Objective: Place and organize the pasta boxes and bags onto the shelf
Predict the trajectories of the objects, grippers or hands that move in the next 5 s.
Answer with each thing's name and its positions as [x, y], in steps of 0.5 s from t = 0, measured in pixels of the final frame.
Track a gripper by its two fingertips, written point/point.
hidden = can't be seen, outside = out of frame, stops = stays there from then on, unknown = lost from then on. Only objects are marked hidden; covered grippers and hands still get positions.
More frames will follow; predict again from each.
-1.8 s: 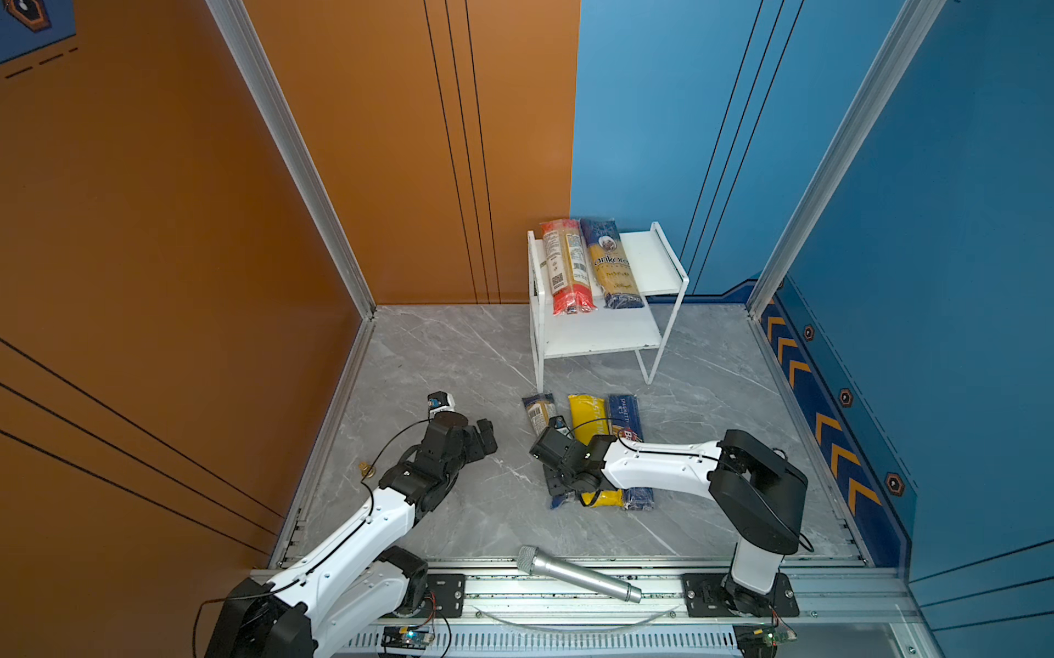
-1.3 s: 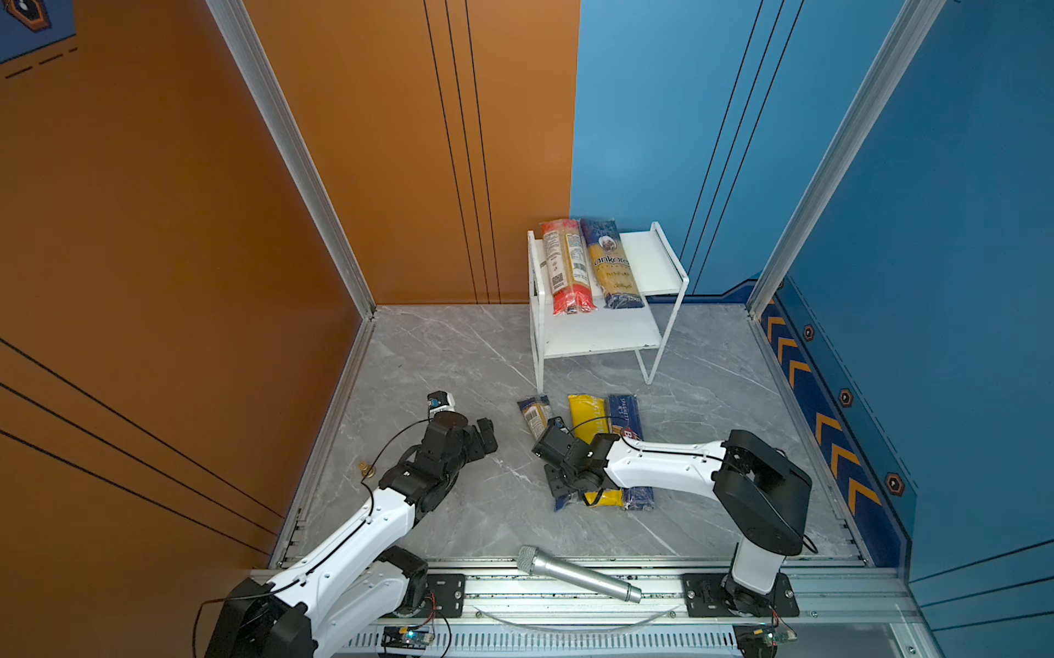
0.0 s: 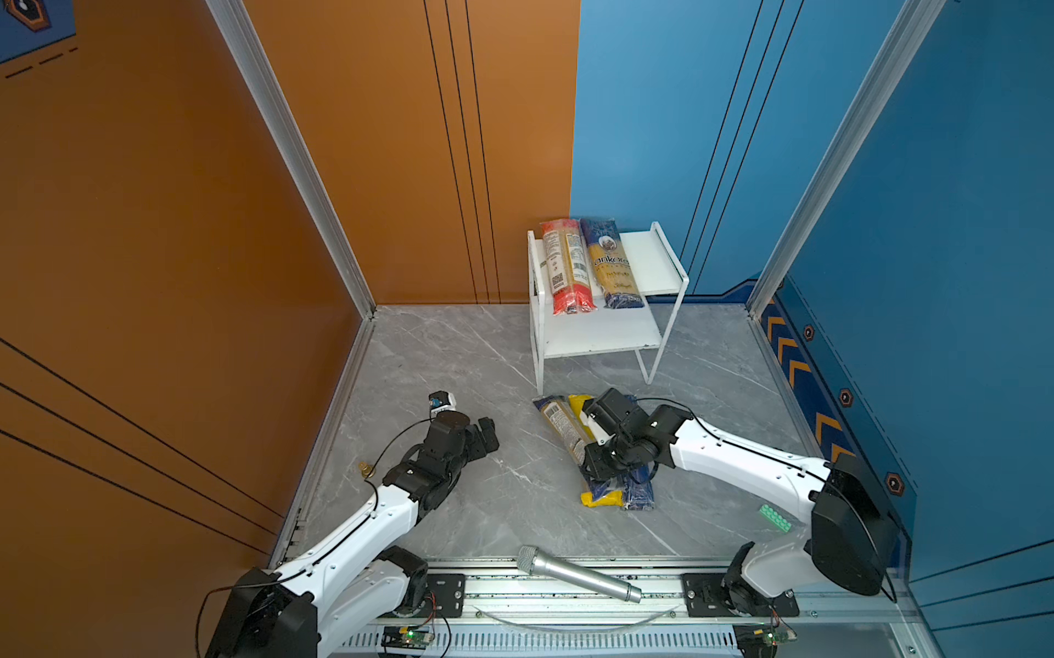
clear spaghetti bag with dark blue ends: [576, 446] [607, 441] [637, 439] [670, 438] [712, 417] [745, 390] [758, 349] [763, 303] [735, 272] [687, 252] [671, 250]
robot's right gripper: [586, 469]/[597, 466] [615, 464]/[627, 461] [643, 467]/[654, 465] [673, 466]/[686, 466] [710, 446]/[724, 448] [741, 421]/[756, 425] [758, 375]/[774, 379] [756, 333]/[771, 336] [741, 306]/[755, 308] [687, 287]/[701, 287] [672, 282]/[685, 282]

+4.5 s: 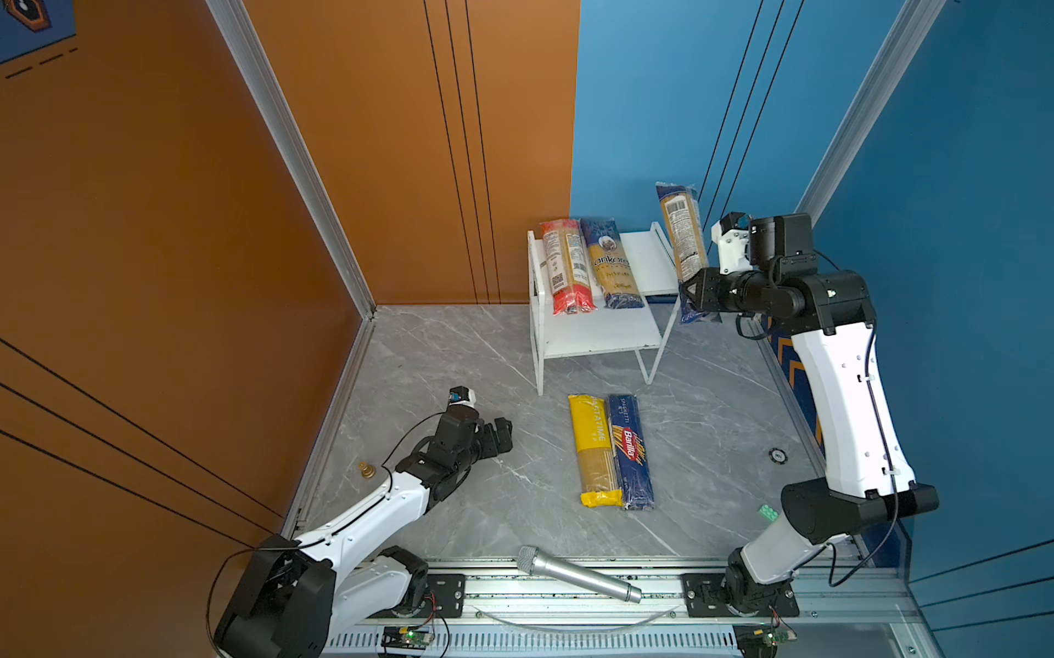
clear spaghetti bag with dark blue ends: [687, 252] [671, 250] [657, 248] [649, 246] [646, 247] [647, 247] [648, 247] [647, 249] [647, 257] stops
robot's right gripper: [687, 287]/[701, 287] [672, 282]/[685, 282] [658, 282]/[671, 281] [652, 278]/[665, 276] [649, 277]/[662, 275] [651, 277]/[664, 275] [652, 276]/[665, 274] [649, 272]/[663, 270] [648, 271]/[664, 269] [647, 270]/[669, 267] [654, 258]/[685, 254]

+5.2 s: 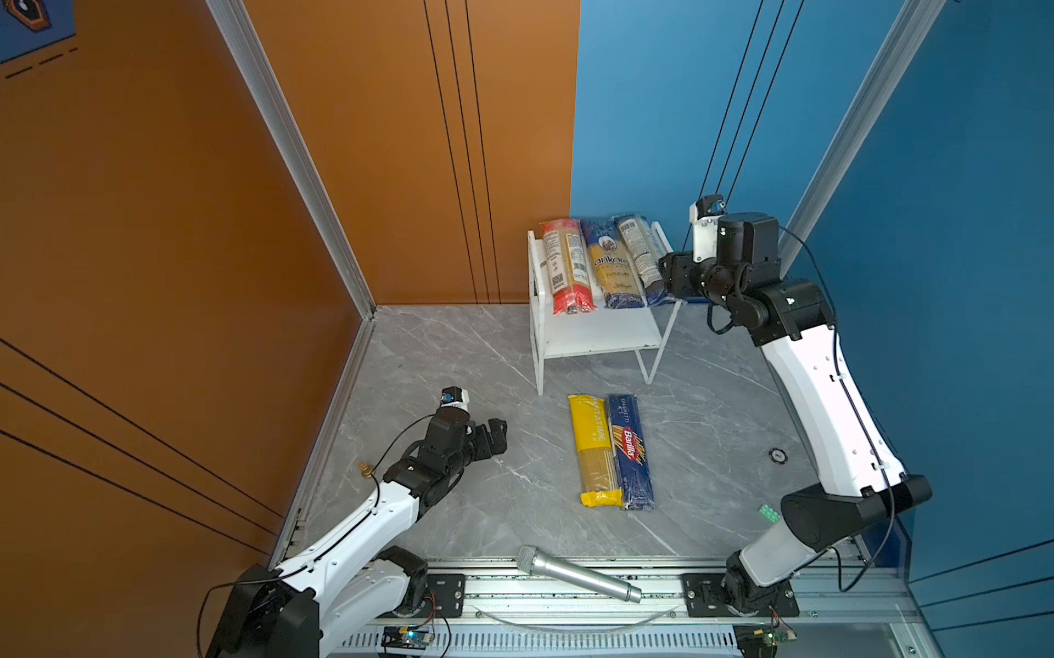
robot's left gripper: [468, 432]/[505, 424] [470, 434]/[507, 426] [473, 435]/[509, 428] [479, 435]/[515, 427] [490, 437]/[525, 430] [503, 434]/[536, 425] [504, 437]/[537, 427] [497, 439]/[529, 428] stops
robot's right gripper: [663, 262]/[697, 258] [680, 319]/[715, 316] [685, 381]/[720, 380] [663, 427]/[694, 429] [636, 452]/[665, 452] [625, 458]/[653, 458] [604, 468]/[630, 467] [589, 473]/[615, 470] [589, 476]/[616, 472] stops

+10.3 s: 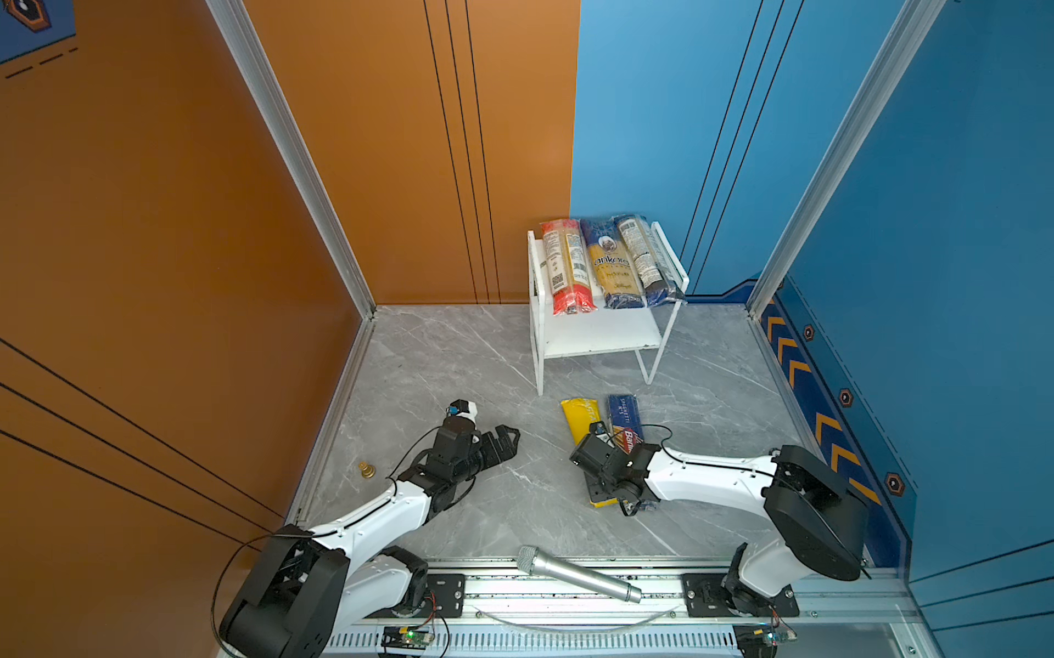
yellow spaghetti bag: [595, 451] [599, 453] [602, 453] [605, 451] [608, 448] [606, 441] [605, 429] [605, 417] [608, 404] [612, 391] [609, 380]
robot's right gripper: [595, 482]/[611, 477] [600, 483]/[615, 479] [603, 481]/[618, 477] [605, 479]/[620, 475] [610, 478]/[625, 474] [608, 471]/[623, 467] [610, 463]/[625, 459] [609, 449]/[625, 445] [612, 436]/[628, 431] [617, 422]/[632, 418] [611, 411]/[626, 408]

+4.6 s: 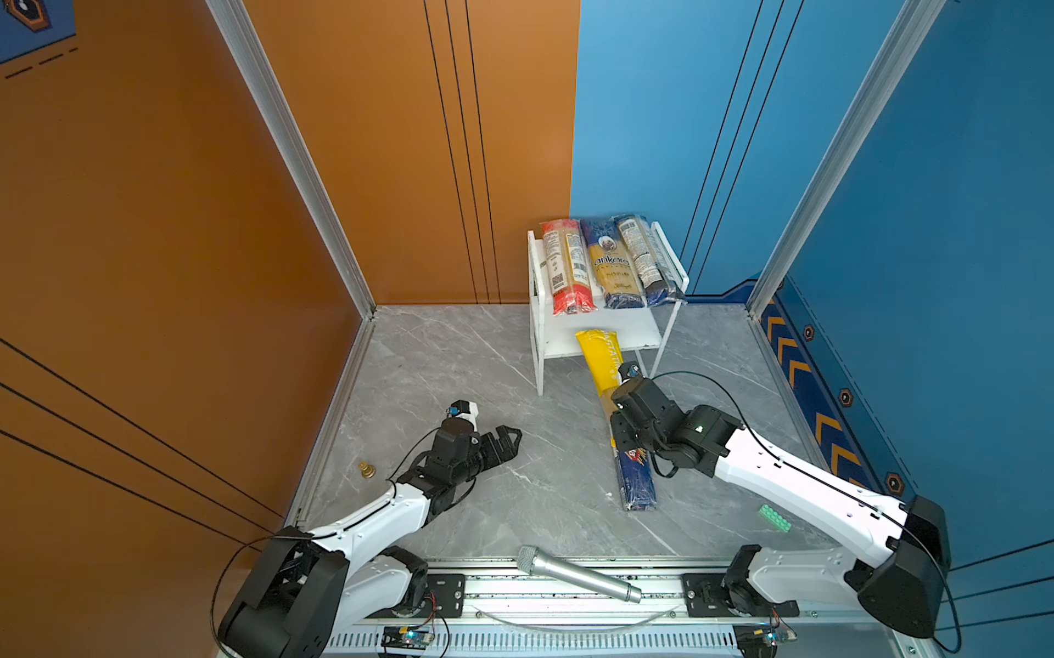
yellow spaghetti bag: [613, 388] [608, 378] [602, 374] [599, 364] [597, 355] [593, 352] stops
robot's right gripper: [615, 420]/[631, 416] [610, 409]/[625, 406] [602, 403]/[617, 400] [597, 396]/[612, 393] [594, 384]/[609, 382] [589, 378]/[603, 376] [586, 373]/[601, 372] [587, 376]/[601, 374] [584, 375]/[599, 374] [585, 373]/[599, 372] [589, 367]/[603, 367]

